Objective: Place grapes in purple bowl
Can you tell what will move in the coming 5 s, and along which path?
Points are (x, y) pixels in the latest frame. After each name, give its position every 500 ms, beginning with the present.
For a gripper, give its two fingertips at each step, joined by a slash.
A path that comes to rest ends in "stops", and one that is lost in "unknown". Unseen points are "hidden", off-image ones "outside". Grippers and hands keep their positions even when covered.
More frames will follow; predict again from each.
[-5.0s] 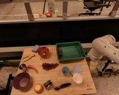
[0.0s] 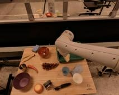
robot's right gripper: (67, 59)/(58, 49) (65, 59)/(56, 49) (63, 58)/(54, 48) (61, 57)/(52, 48) (58, 57)/(49, 48) (57, 56)/(48, 48) (56, 56)/(47, 48) (54, 56)/(46, 48) (54, 56)/(45, 48) (53, 58)/(44, 49) (51, 62)/(43, 53)

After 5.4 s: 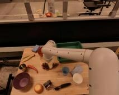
bunch of dark red grapes: (49, 66) (49, 65) (49, 64) (48, 62) (48, 61) (48, 60) (47, 58) (47, 57) (46, 56) (46, 54) (44, 55)
robot's right gripper: (50, 66)/(43, 57) (53, 69)/(46, 60) (53, 69)/(48, 62) (51, 67)/(50, 64) (50, 65)/(50, 65) (49, 64)/(49, 63) (49, 61)/(49, 60) (49, 57)/(48, 56) (48, 54)/(48, 54) (49, 53)/(48, 52) (45, 54)/(45, 54)

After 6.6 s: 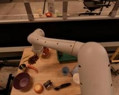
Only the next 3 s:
bunch of dark red grapes: (34, 59) (32, 57) (31, 56) (29, 55) (26, 54) (24, 54) (20, 58)
robot's right gripper: (38, 56)/(38, 56) (37, 54)/(36, 54) (35, 53)/(34, 53) (33, 51)/(32, 51) (31, 50)/(30, 49) (28, 49)/(27, 49) (24, 54)/(23, 54)

